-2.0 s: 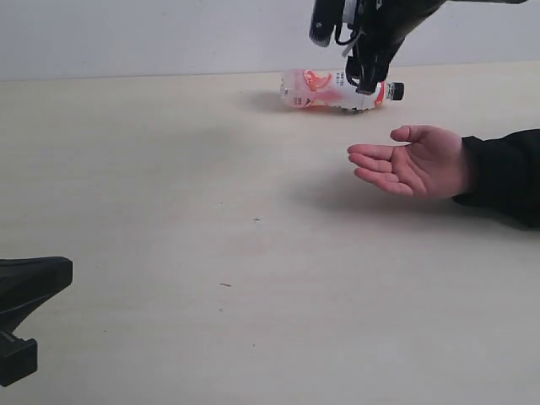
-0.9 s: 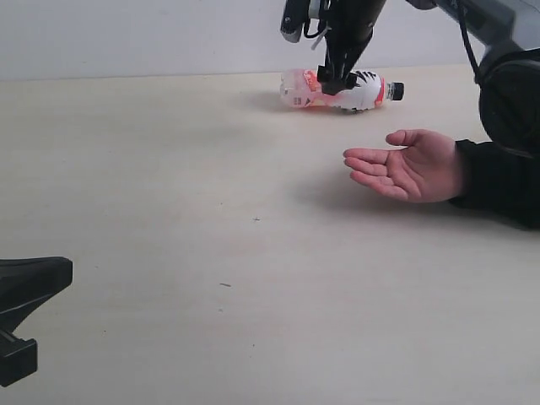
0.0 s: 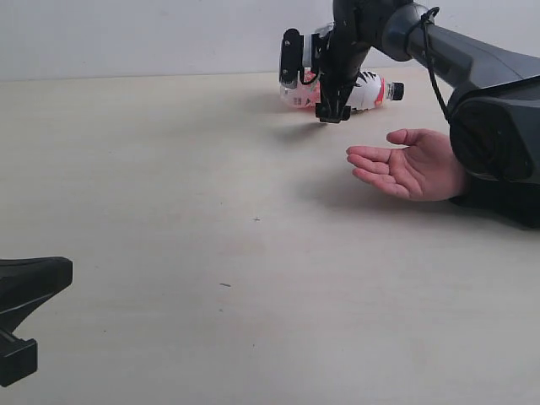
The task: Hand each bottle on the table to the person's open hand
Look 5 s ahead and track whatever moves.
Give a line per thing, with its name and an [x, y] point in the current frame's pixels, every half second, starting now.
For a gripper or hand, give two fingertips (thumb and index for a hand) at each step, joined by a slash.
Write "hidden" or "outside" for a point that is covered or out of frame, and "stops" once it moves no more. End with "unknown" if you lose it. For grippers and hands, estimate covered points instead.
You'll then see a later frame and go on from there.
pink and white bottle with black cap: [339, 90] [339, 90] [339, 89] [344, 77] [352, 55] [391, 48] [382, 45] [433, 47] [448, 110] [435, 135] [421, 161]
robot's right gripper: [329, 118]/[333, 65] [329, 115]/[333, 66] [327, 105]/[330, 69] [326, 101]/[330, 71] [333, 64]/[346, 34] [357, 42]/[385, 19] [350, 29]/[388, 16] [397, 5]/outside [401, 101]/[446, 90] [396, 126]/[438, 117] [388, 152]/[428, 143]

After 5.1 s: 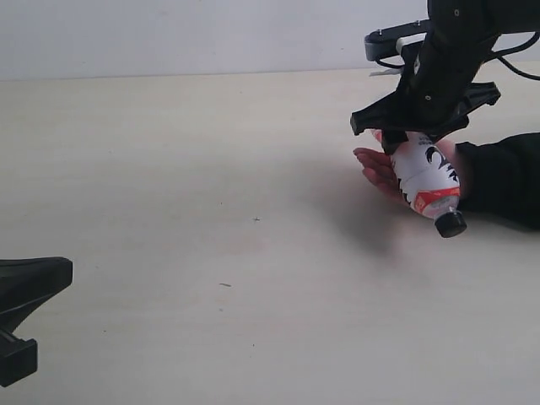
person's hand: [393, 140]/[354, 152] [398, 138]/[357, 150] [402, 136]/[359, 148] [405, 135]/[360, 147] outside outside outside outside outside outside outside
robot's right gripper: [387, 152]/[427, 143] [376, 153]/[438, 138] [396, 102]/[467, 80] [456, 46]/[469, 43] [507, 18]/[508, 18] [507, 18]/[507, 18] outside outside outside outside outside

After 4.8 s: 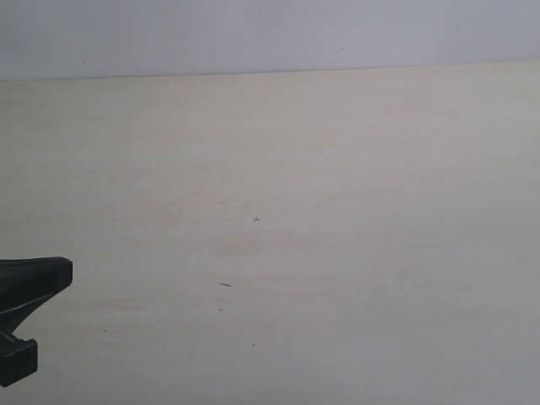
robot's left gripper: [75, 268]/[76, 269] [75, 268]/[76, 269] [75, 268]/[76, 269] [75, 268]/[76, 269] [58, 255]/[58, 256] outside outside outside outside outside outside

